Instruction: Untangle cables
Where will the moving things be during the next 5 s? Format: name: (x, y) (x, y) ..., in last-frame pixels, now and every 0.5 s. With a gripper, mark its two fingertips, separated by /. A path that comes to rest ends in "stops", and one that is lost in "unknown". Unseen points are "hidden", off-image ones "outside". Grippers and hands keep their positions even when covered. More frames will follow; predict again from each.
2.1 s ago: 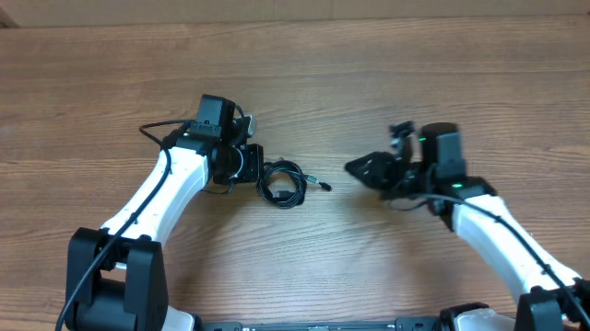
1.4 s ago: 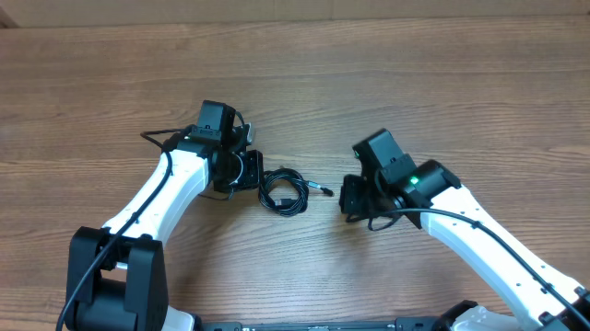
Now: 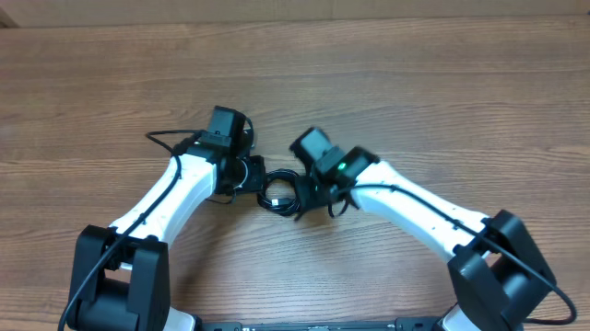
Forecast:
coiled black cable bundle: (282, 192) (280, 190) (279, 188) (277, 185) (277, 184) (277, 183) (277, 179) (277, 179) (277, 182) stops
robot's left gripper: (250, 184)/(265, 182) (238, 183)/(265, 183) (238, 183)/(264, 184) (245, 190)/(270, 187) (252, 192)/(274, 190) (250, 192)/(271, 191) (236, 183)/(261, 182) (238, 185)/(265, 182) (242, 178)/(261, 172) (250, 171)/(251, 170) (257, 169)/(257, 169)
robot's right gripper: (303, 195)/(317, 193) (302, 191)/(318, 195) (292, 188)/(308, 195) (288, 184)/(293, 187) (290, 188)/(296, 192) (283, 189)/(304, 200) (287, 187)/(297, 193) (285, 186)/(285, 186) (287, 190)/(288, 190) (283, 184)/(283, 184) (279, 184)/(291, 185)

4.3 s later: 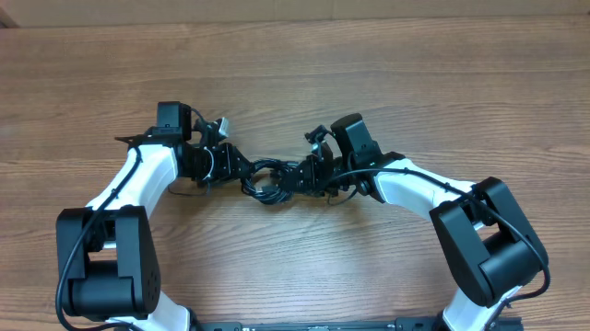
robot's left gripper: (249, 172)/(252, 170) (254, 169)/(254, 169) (265, 168)/(265, 168) (268, 166)/(268, 166) (261, 168)/(261, 168) (252, 170)/(252, 170) (248, 171)/(249, 170) (260, 171)/(261, 171) (265, 170)/(265, 170) stops
robot's right gripper: (283, 185)/(284, 185) (280, 185)/(286, 187) (280, 182)/(291, 182) (271, 179)/(282, 178) (294, 175)/(318, 180) (312, 167)/(322, 168) (301, 174)/(301, 174) (302, 169)/(302, 169) (302, 168)/(303, 168) (295, 171)/(295, 171) (305, 170)/(305, 170)

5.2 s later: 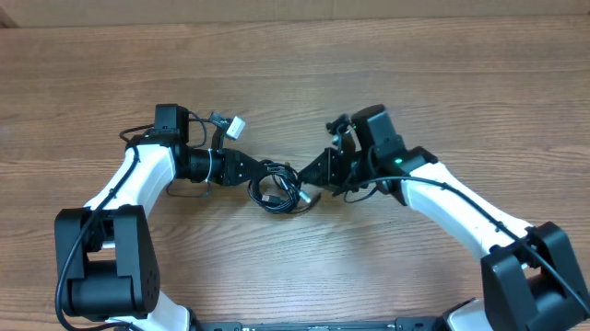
coiled black cable bundle: (277, 188) (270, 188) (270, 188) (267, 188) (260, 187) (260, 186) (268, 188) stops
robot's right gripper: (301, 178)/(301, 178) (295, 185)/(295, 185) (300, 183)/(300, 183) (292, 187)/(292, 187) (276, 190)/(276, 190) (262, 190)/(273, 192) (295, 171)/(306, 175) (305, 175)/(314, 179) (299, 200)/(308, 203) (296, 206)/(306, 209) (305, 213)/(311, 217)

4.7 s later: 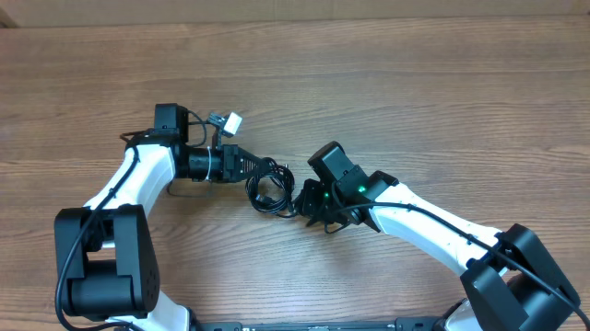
robot's left gripper: (267, 166)/(267, 166) (257, 162)/(257, 162) (257, 162)/(257, 162) (257, 162)/(257, 162) (257, 162)/(257, 162) (256, 162)/(256, 162) (256, 161)/(256, 161) (256, 161)/(256, 161) (256, 161)/(256, 161) (257, 162)/(257, 162) (263, 164)/(263, 164)
robot's right gripper: (300, 207)/(306, 209) (302, 211)/(313, 218) (296, 213)/(301, 216) (282, 222)/(289, 225) (290, 205)/(299, 210) (286, 189)/(297, 195) (285, 192)/(293, 196) (283, 200)/(291, 202) (277, 195)/(277, 195) (278, 187)/(278, 187) (268, 192)/(274, 193)

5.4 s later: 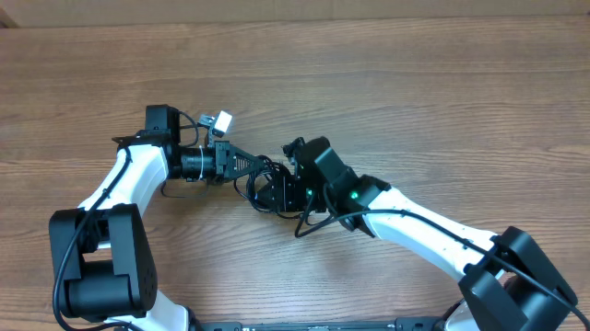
coiled black cable bundle: (267, 186) (265, 191) (264, 186) (265, 187) (269, 189) (273, 190) (275, 189) (274, 184) (274, 174) (276, 169) (282, 179)
robot's left gripper: (263, 164)/(263, 164) (253, 169)/(253, 169) (247, 168)/(247, 168) (252, 170)/(252, 169) (255, 172)/(255, 172) (254, 172)/(254, 172) (254, 172)/(255, 172) (254, 172)/(255, 172) (255, 170)/(255, 169) (256, 155)/(256, 155) (268, 157)/(268, 157)
robot's right gripper: (263, 194)/(276, 194) (256, 189)/(271, 190) (246, 183)/(262, 193) (247, 174)/(257, 187) (247, 182)/(255, 193) (261, 195)/(271, 207) (274, 197)/(285, 209) (268, 194)/(280, 205) (270, 200)/(270, 200) (282, 171)/(282, 171) (296, 186)/(296, 186)

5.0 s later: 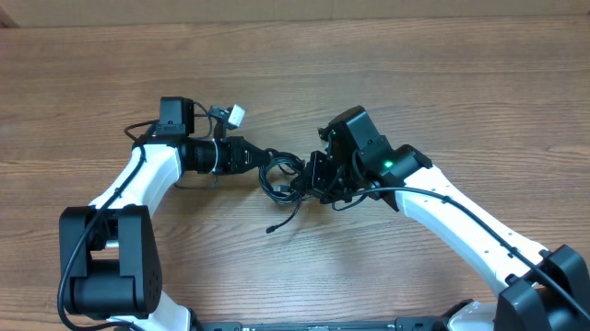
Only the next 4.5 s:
coiled black cable bundle: (282, 179) (282, 179) (282, 177) (283, 178) (283, 178) (284, 178) (285, 178) (290, 179) (296, 186) (294, 192)
robot's left gripper: (268, 157)/(268, 157) (272, 160)/(273, 160) (273, 160)/(273, 160) (274, 162)/(274, 162) (276, 166)/(276, 167) (273, 165)/(273, 165) (273, 164)/(273, 164) (276, 164)/(276, 164) (284, 167)/(284, 167) (284, 166)/(284, 166)
robot's right gripper: (296, 186)/(296, 186) (294, 190)/(294, 190) (292, 196)/(308, 197) (314, 170)/(343, 176) (330, 160)/(363, 163) (311, 165)/(336, 161) (300, 167)/(318, 162) (329, 136)/(346, 136) (305, 170)/(323, 170) (300, 179)/(315, 176)

